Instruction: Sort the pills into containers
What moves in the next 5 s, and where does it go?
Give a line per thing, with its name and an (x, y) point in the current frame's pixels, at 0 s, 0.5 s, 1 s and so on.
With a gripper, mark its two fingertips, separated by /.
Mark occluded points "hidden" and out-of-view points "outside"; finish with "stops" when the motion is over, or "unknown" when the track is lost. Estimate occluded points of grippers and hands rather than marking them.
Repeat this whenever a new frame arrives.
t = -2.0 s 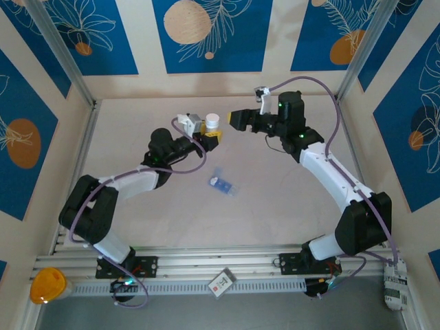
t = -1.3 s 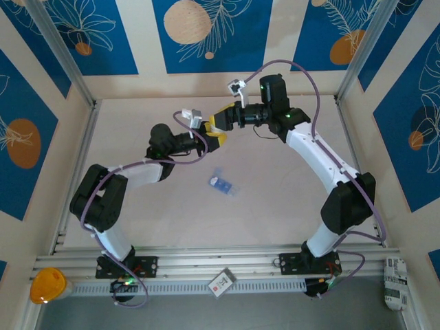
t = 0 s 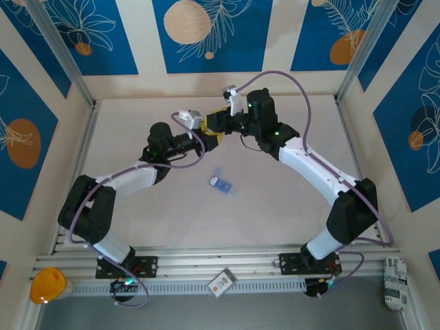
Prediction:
white pill bottle: (213, 127) (216, 133) (235, 145) (250, 156) (250, 163) (247, 167) hidden hidden (250, 166) hidden hidden
robot's left gripper: (219, 127)/(223, 134) (217, 123)/(229, 139) (206, 132)/(221, 148) (193, 134)/(211, 149) (189, 133)/(209, 147) (187, 131)/(207, 143) (187, 127)/(208, 140) (175, 124)/(198, 132) (173, 124)/(196, 130) (173, 125)/(196, 131) (174, 128)/(198, 134)
robot's right gripper: (204, 119)/(211, 115) (209, 123)/(216, 121) (237, 132)/(244, 133) (248, 142)/(257, 143) (249, 150)/(258, 151) (243, 151)/(259, 154) (237, 145)/(253, 147) (217, 191)/(230, 189) (210, 207)/(223, 205) (217, 194)/(230, 194) (221, 182)/(233, 182)

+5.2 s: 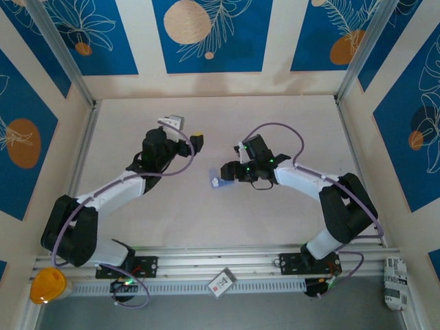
robot's left gripper: (176, 127)/(199, 133) (182, 133)/(204, 140) (185, 140)/(206, 148) (188, 143)/(206, 151) (187, 147)/(205, 154) (192, 153)/(200, 157) (197, 163)/(199, 164) (202, 170)/(204, 171) (209, 176)/(211, 177) (211, 184)/(213, 185) (213, 189)/(214, 189)

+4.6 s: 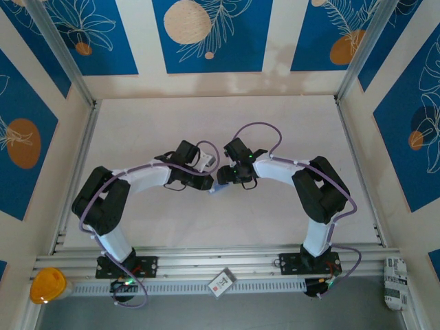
robot's left gripper: (211, 185)/(213, 186) (213, 190)/(214, 190) (214, 190)/(214, 191) (213, 190)/(216, 191) (201, 168)/(208, 171) (167, 139)/(191, 147) (121, 143)/(148, 144) (123, 156)/(149, 159) (128, 159)/(152, 161) (137, 158)/(160, 163) (134, 154)/(157, 157)
robot's right gripper: (222, 180)/(236, 178) (222, 180)/(236, 178) (222, 180)/(236, 178) (222, 179)/(236, 177) (217, 161)/(232, 160) (237, 125)/(259, 128) (292, 128)/(313, 140) (295, 140)/(317, 150) (288, 152)/(310, 159) (285, 155)/(308, 158) (281, 153)/(304, 154)

